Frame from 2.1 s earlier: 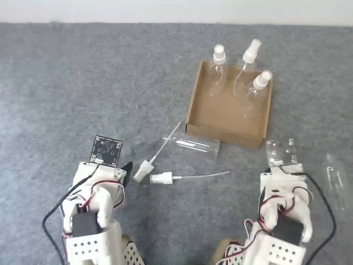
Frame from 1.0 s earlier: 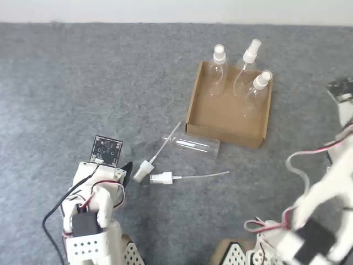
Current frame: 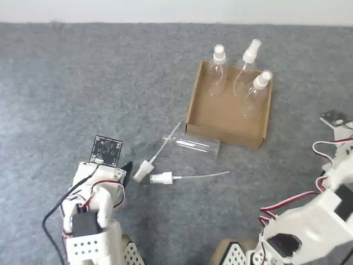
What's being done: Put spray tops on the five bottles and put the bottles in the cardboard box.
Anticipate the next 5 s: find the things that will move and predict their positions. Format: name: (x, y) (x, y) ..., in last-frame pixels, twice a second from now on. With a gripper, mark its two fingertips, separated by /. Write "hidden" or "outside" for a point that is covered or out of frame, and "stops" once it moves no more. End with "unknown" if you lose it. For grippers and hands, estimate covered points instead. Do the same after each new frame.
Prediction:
white spray top with tube: (155, 155) (155, 155) (155, 155) (153, 152) (145, 147) (134, 140) (130, 137) (103, 137) (97, 136) (97, 136) (98, 139)
left gripper: (110, 157)/(132, 162) (100, 145)/(126, 148) (126, 150)/(148, 157) (128, 162)/(143, 172) (125, 154)/(139, 163) (121, 142)/(135, 149) (120, 132)/(135, 137) (95, 136)/(110, 136) (82, 139)/(96, 155) (93, 141)/(101, 162) (104, 140)/(108, 158)
right gripper: (328, 185)/(346, 178) (320, 169)/(340, 162) (306, 173)/(328, 165) (308, 172)/(329, 161) stops

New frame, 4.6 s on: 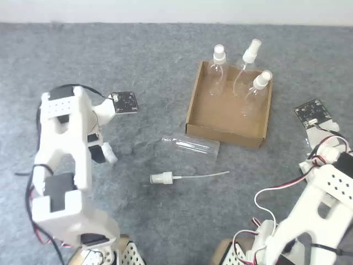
clear plastic bottle: (320, 164) (320, 164) (320, 164) (320, 164) (320, 164) (319, 165) (319, 165) (277, 158) (236, 151) (161, 142) (158, 140)
white spray top with tube: (97, 136) (98, 139) (102, 143) (112, 151) (116, 154) (111, 157) (110, 160) (104, 141) (99, 122) (95, 88) (108, 76)
left gripper: (97, 142)/(103, 162) (106, 140)/(110, 157) (113, 139)/(117, 154) (113, 143)/(122, 161) (113, 139)/(129, 155) (120, 128)/(139, 138) (122, 134)/(134, 140) (110, 109)/(125, 112) (98, 83)/(116, 83) (66, 49)/(88, 45) (77, 36)/(97, 32)
right gripper: (308, 171)/(328, 160) (308, 171)/(328, 160) (308, 171)/(328, 160) (308, 171)/(328, 160) (308, 171)/(328, 160) (308, 172)/(328, 160) (308, 172)/(328, 160) (265, 162)/(287, 150) (222, 152)/(246, 140) (148, 153)/(171, 131) (142, 149)/(164, 127)

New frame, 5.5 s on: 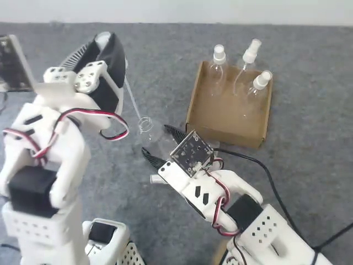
clear plastic bottle: (159, 139) (159, 140) (160, 141) (160, 142) (161, 139) (163, 138) (169, 131) (175, 104) (158, 89) (155, 107) (169, 114)
white spray top with tube: (121, 75) (116, 74) (117, 79) (136, 96) (145, 118) (153, 126) (162, 116) (170, 85) (150, 69) (148, 91) (167, 102)
left gripper: (95, 37)/(114, 33) (86, 36)/(106, 31) (86, 39)/(106, 36) (116, 58)/(134, 54) (132, 85)/(149, 85) (139, 94)/(158, 98) (131, 89)/(163, 96) (111, 107)/(149, 115) (132, 123)/(169, 141) (131, 120)/(167, 141) (129, 121)/(166, 140)
right gripper: (142, 147)/(164, 125) (142, 148)/(164, 125) (143, 150)/(165, 128) (143, 150)/(165, 128) (145, 148)/(168, 126) (147, 147)/(170, 125) (152, 137)/(178, 116) (156, 104)/(187, 89) (140, 92)/(169, 76) (137, 111)/(165, 96) (150, 112)/(181, 102)

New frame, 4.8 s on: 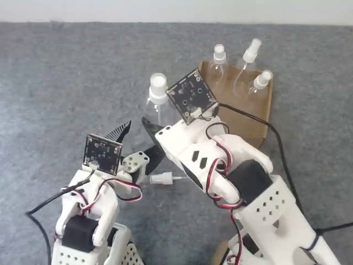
clear plastic bottle: (162, 118) (179, 109) (197, 99) (211, 93) (211, 96) (211, 98) stops
white spray top with tube: (159, 105) (179, 97) (198, 88) (213, 82) (213, 86) (213, 89) (213, 89) (214, 89) (217, 89) stops
left gripper: (131, 120)/(168, 141) (126, 121)/(163, 137) (120, 122)/(158, 133) (116, 123)/(154, 130) stops
right gripper: (142, 117)/(174, 105) (163, 105)/(191, 97) (183, 93)/(209, 90) (200, 85)/(223, 85) (201, 90)/(223, 89) (201, 93)/(223, 92) (201, 93)/(223, 92) (201, 92)/(225, 92) (204, 90)/(232, 91) (205, 90)/(234, 90) (204, 89)/(235, 89)

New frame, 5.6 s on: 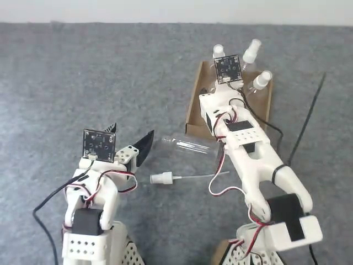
left gripper: (116, 123)/(154, 130) (116, 123)/(154, 130) (116, 123)/(154, 130) (107, 125)/(146, 129) (92, 128)/(132, 129) (76, 131)/(118, 128) stops
right gripper: (203, 88)/(236, 87) (204, 76)/(239, 72) (205, 57)/(242, 52) (198, 73)/(230, 63) (185, 117)/(209, 99) (172, 160)/(189, 135) (176, 159)/(191, 137) (176, 159)/(191, 137) (177, 159)/(191, 137) (180, 162)/(190, 137) (181, 161)/(189, 141)

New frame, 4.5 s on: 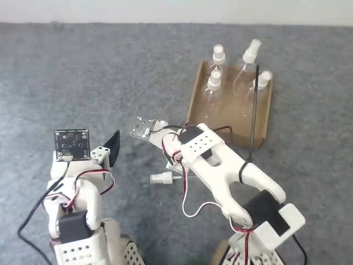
white spray top with tube: (186, 177) (186, 179) (186, 182) (186, 185) (186, 185) (186, 185) (187, 180) (187, 178) (184, 180) (175, 185) (165, 192)
left gripper: (78, 132)/(119, 130) (78, 132)/(119, 130) (91, 134)/(131, 137) (105, 135)/(143, 144) (121, 155)/(150, 166) (137, 174)/(156, 189) (134, 157)/(150, 168) (150, 155)/(169, 160) (156, 163)/(179, 167) (151, 167)/(171, 174) (149, 169)/(165, 180)
right gripper: (180, 162)/(190, 137) (181, 161)/(189, 141) (196, 155)/(206, 136) (211, 148)/(223, 130) (257, 153)/(274, 142) (303, 159)/(325, 154) (313, 161)/(336, 157) stops

